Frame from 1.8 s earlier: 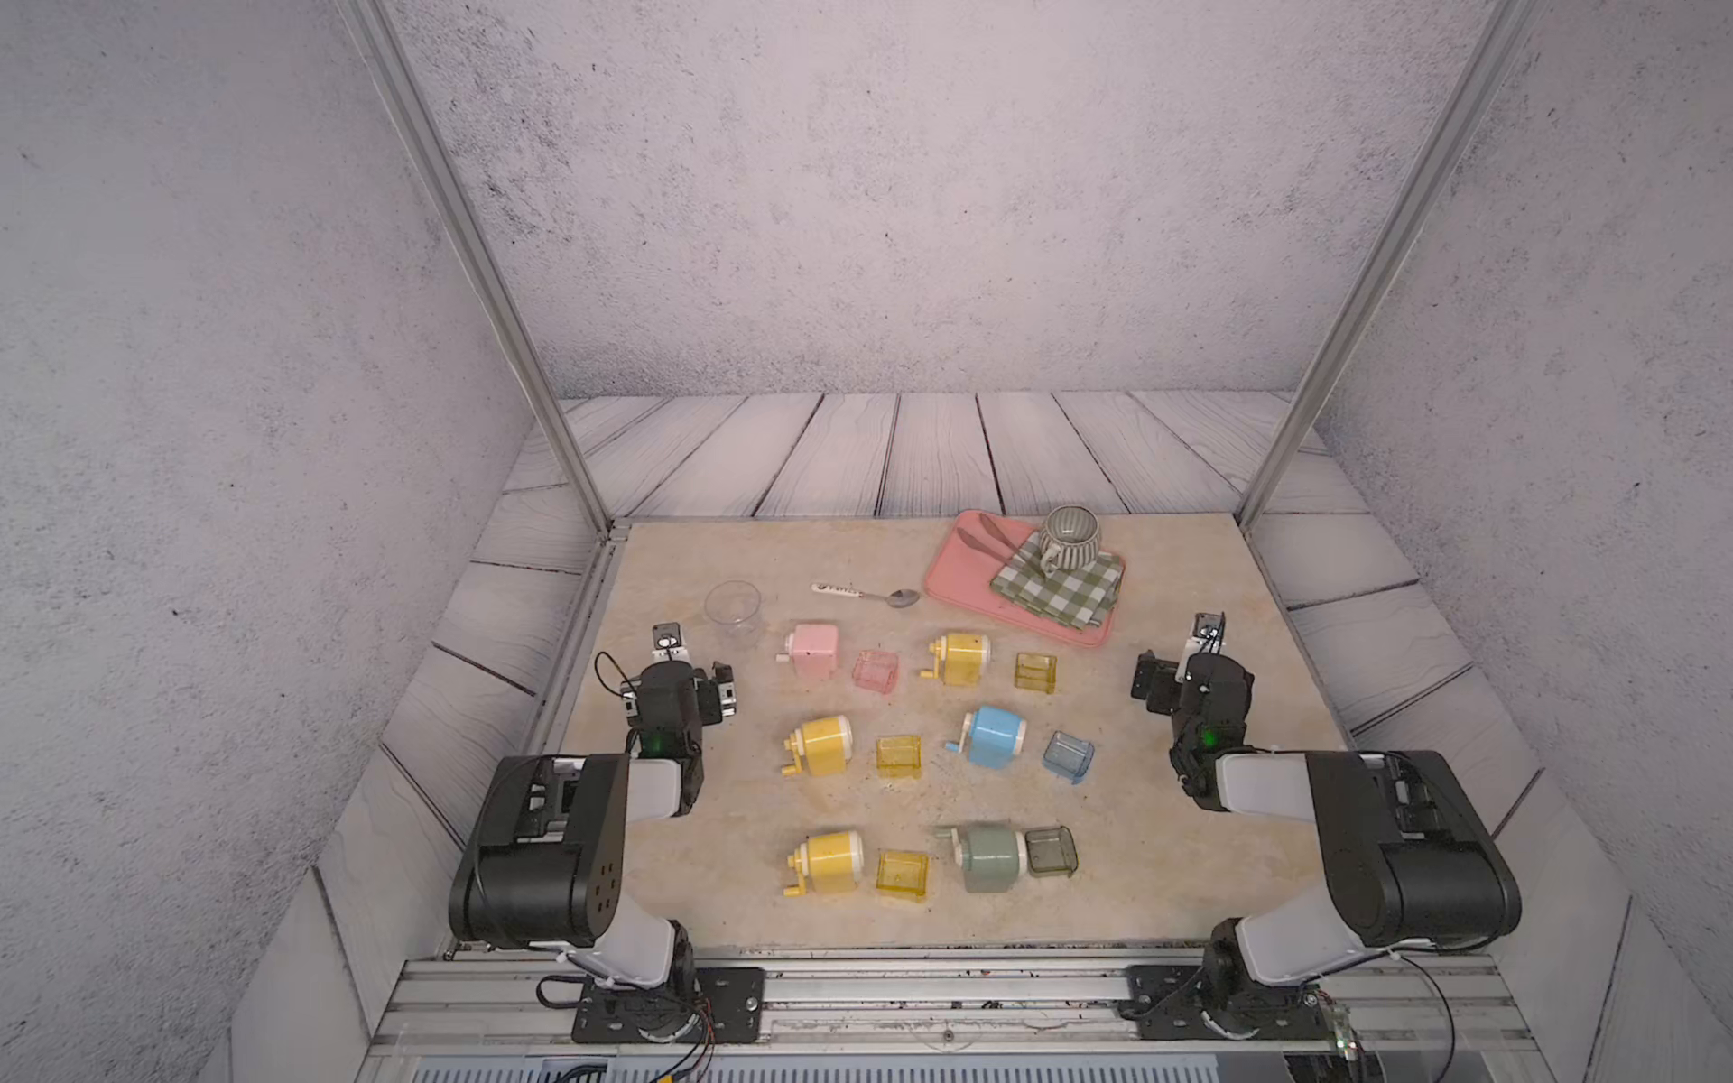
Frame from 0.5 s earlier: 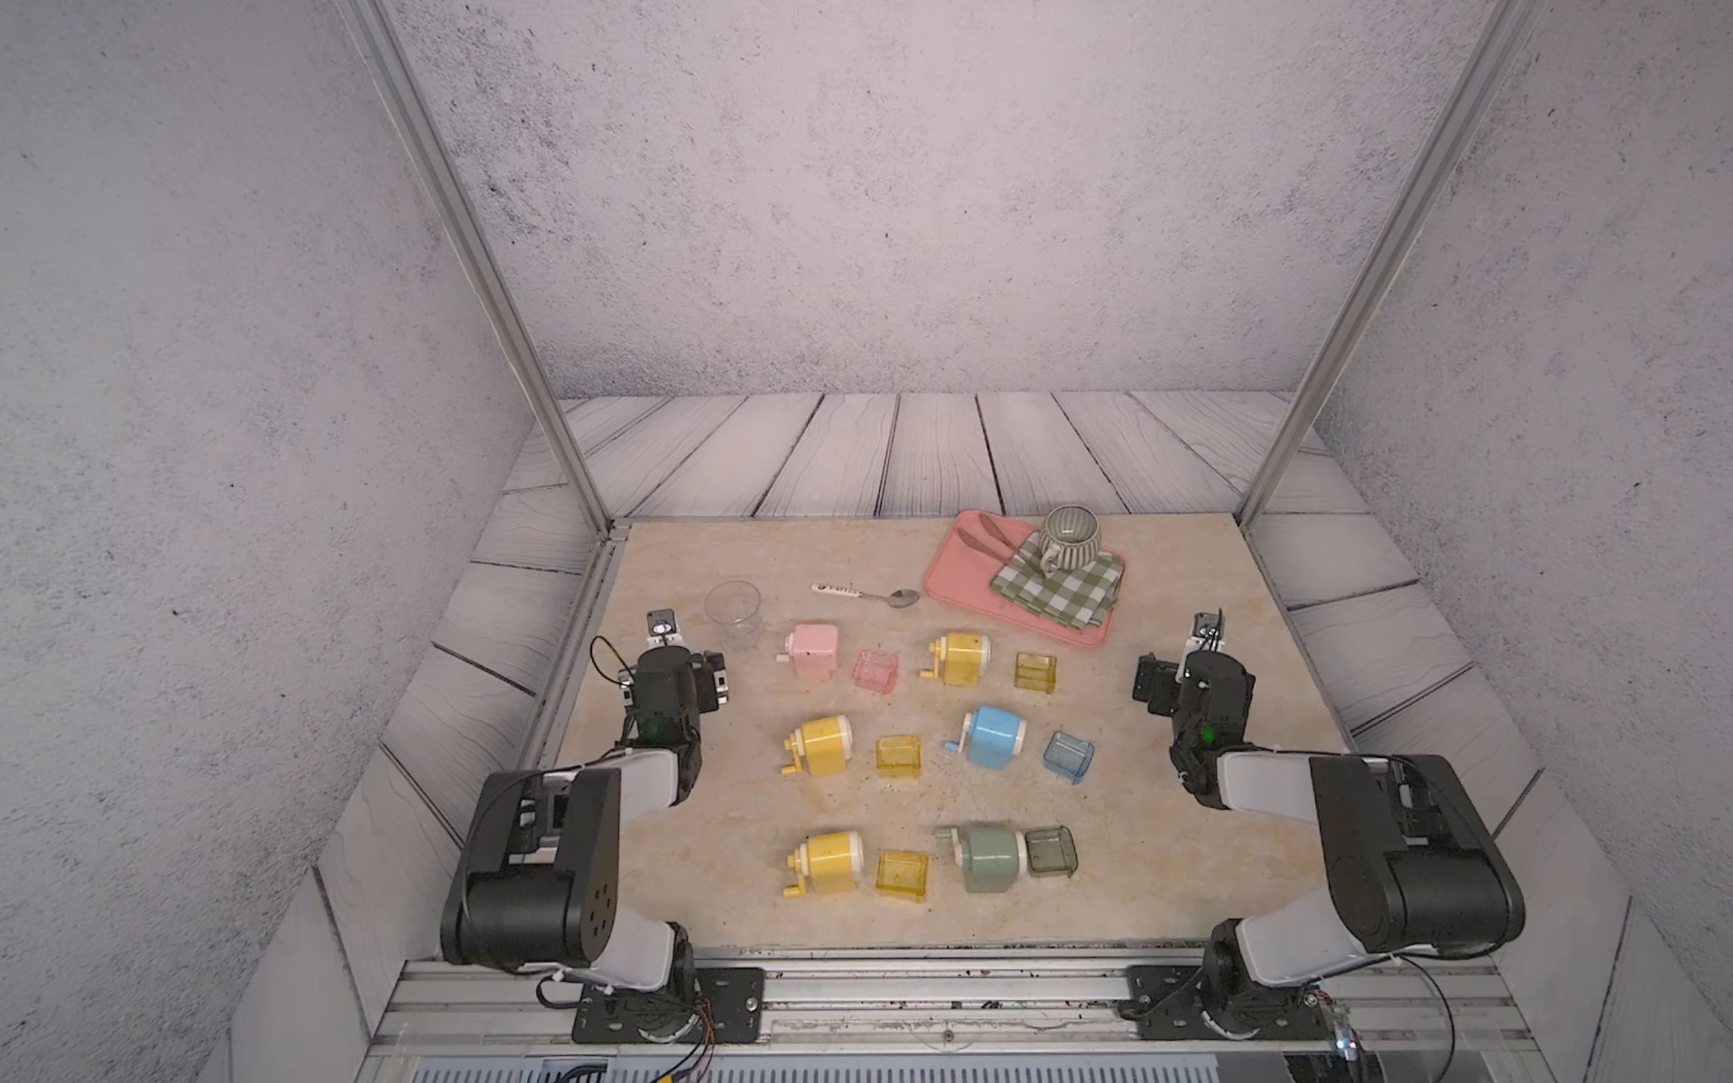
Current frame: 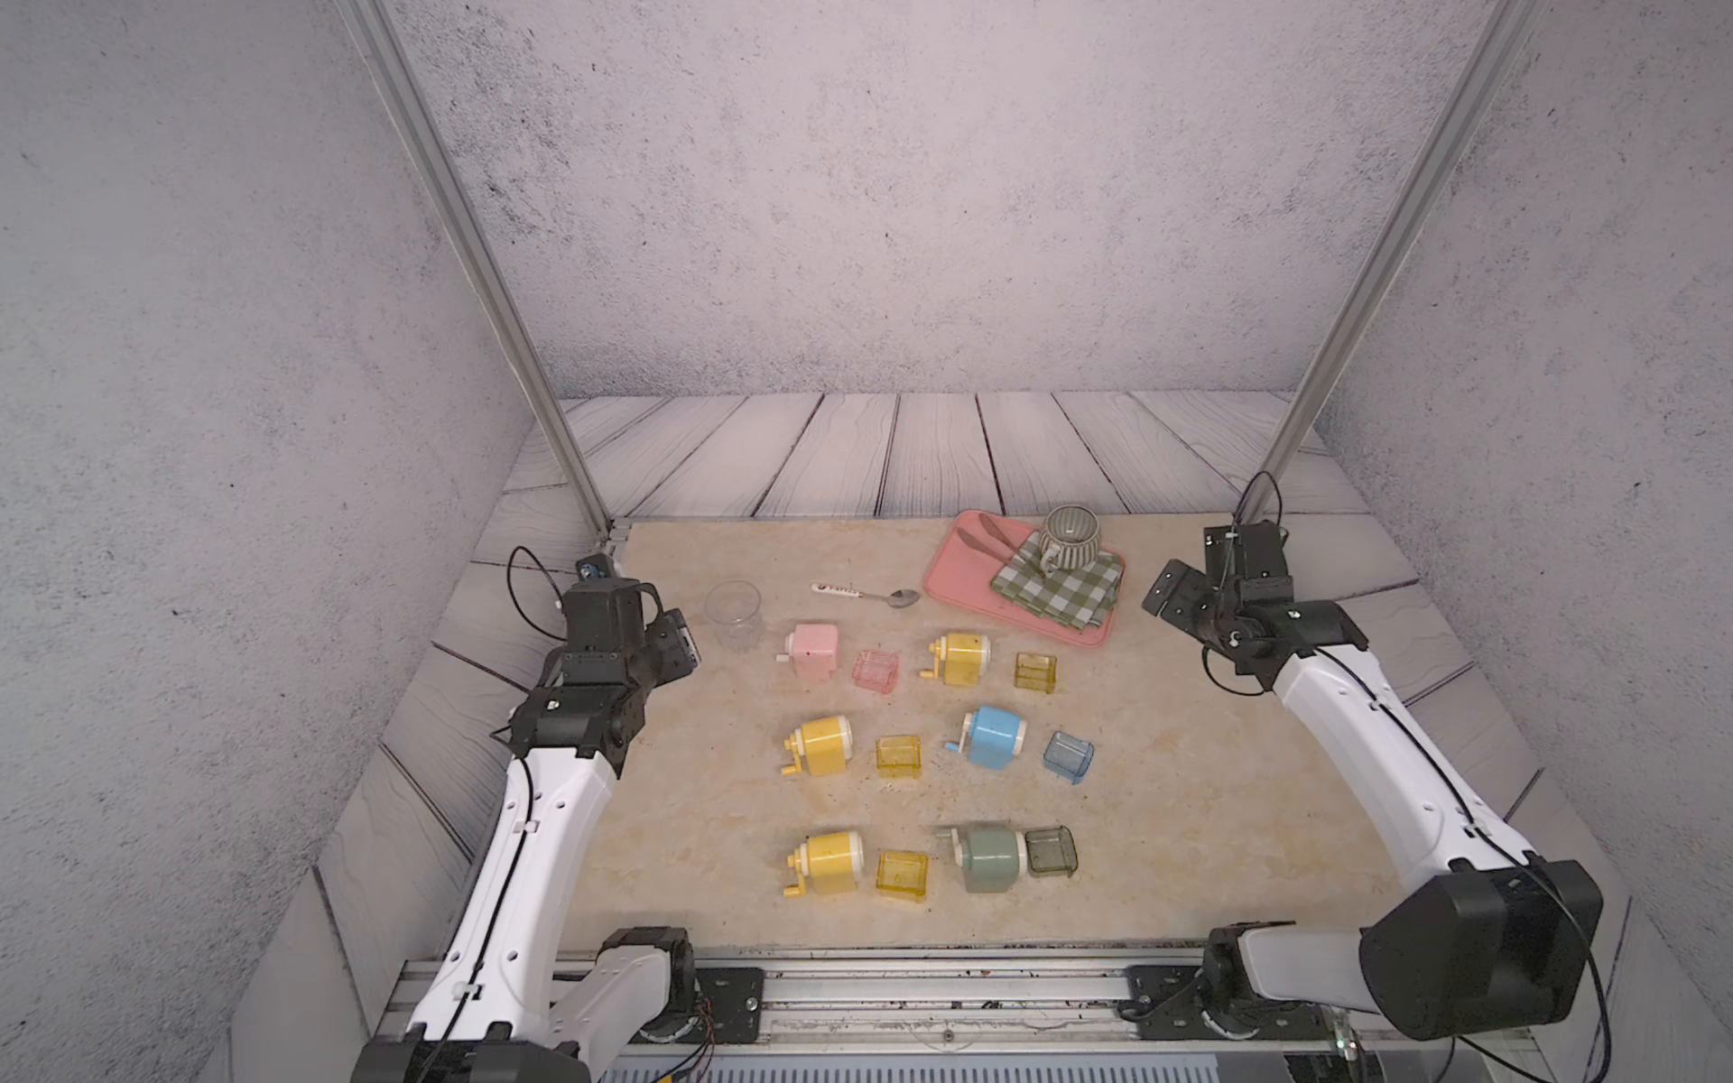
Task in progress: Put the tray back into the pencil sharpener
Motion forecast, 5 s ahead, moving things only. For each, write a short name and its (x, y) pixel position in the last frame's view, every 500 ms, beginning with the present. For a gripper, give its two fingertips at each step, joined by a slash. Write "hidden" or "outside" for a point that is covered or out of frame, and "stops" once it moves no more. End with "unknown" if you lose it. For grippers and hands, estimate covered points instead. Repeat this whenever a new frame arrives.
robot's left gripper: (627, 647)/(680, 627) (712, 651)/(762, 634) (762, 628)/(802, 617) (769, 638)/(808, 628) (774, 647)/(808, 635) stops
robot's right gripper: (1162, 589)/(1229, 627) (1047, 596)/(1113, 619) (935, 604)/(991, 618) (895, 626)/(939, 642) (887, 635)/(927, 651) (878, 638)/(912, 651) (873, 647)/(906, 659) (875, 657)/(904, 666) (882, 674)/(902, 680) stops

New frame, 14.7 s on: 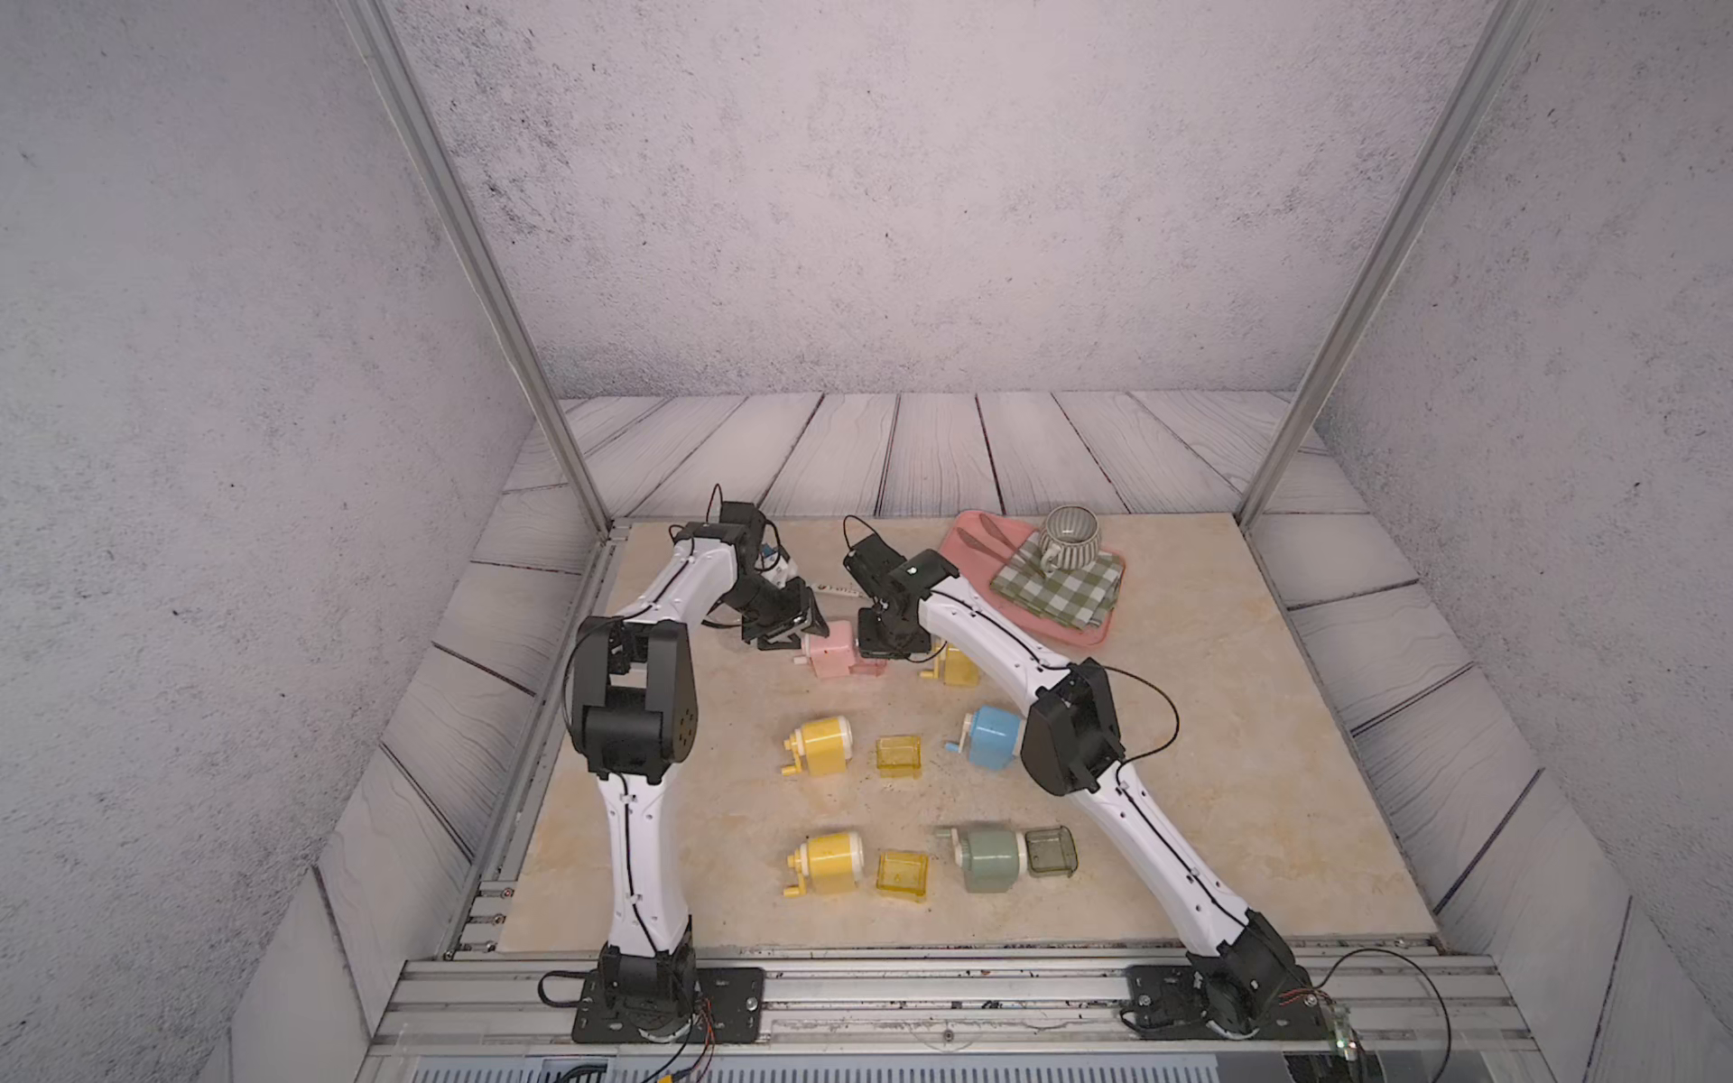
robot's right gripper: (880, 654)/(882, 654) (873, 664)/(878, 664) (870, 665)/(878, 666) (875, 640)/(892, 643) (889, 646)/(893, 646) (883, 661)/(887, 662) (870, 654)/(874, 655) (864, 655)/(867, 657) (860, 660)/(861, 661) (858, 667)/(860, 668) (863, 621)/(876, 626)

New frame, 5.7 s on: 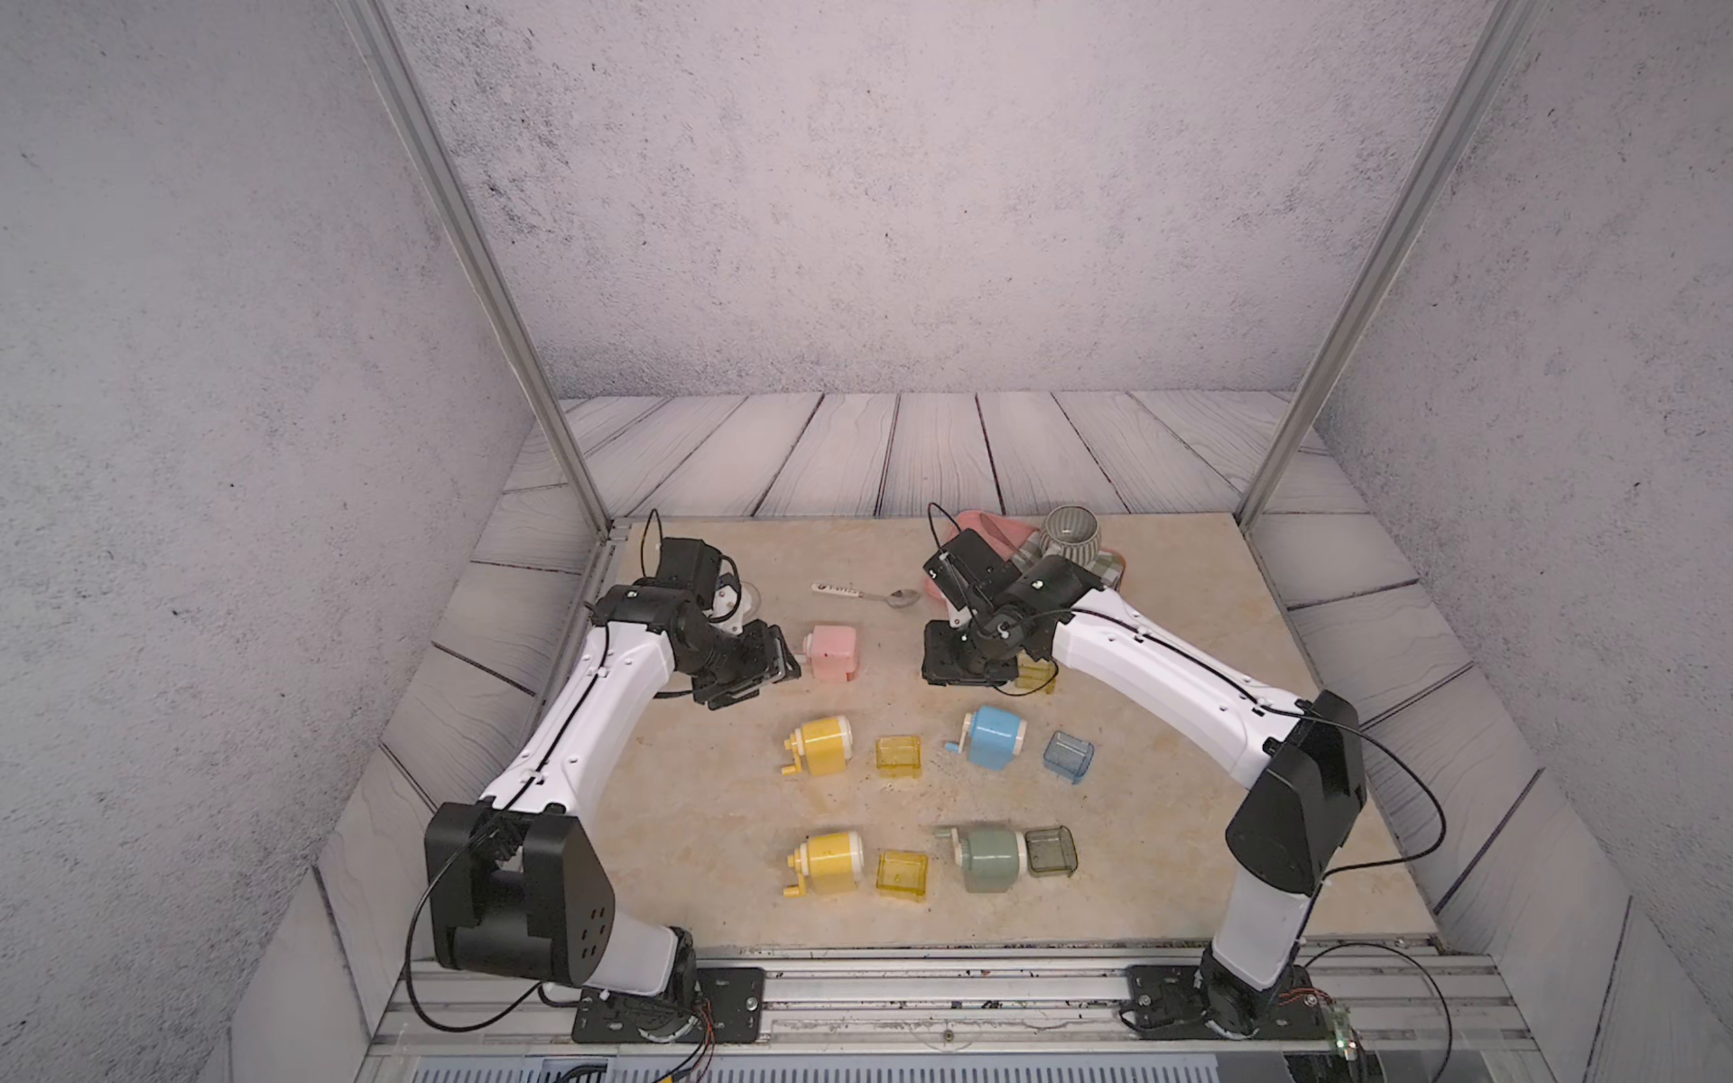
robot's left gripper: (760, 690)/(800, 672) (761, 750)/(802, 727) (771, 745)/(810, 721) (775, 744)/(813, 722) (775, 743)/(812, 721) (774, 742)/(811, 720) (776, 743)/(813, 720) (788, 744)/(825, 720) stops
robot's right gripper: (925, 673)/(957, 673) (932, 723)/(962, 721) (923, 756)/(948, 753) (906, 740)/(928, 738) (915, 749)/(929, 747) (916, 753)/(925, 751) (919, 743)/(919, 742) (912, 741)/(912, 741) stops

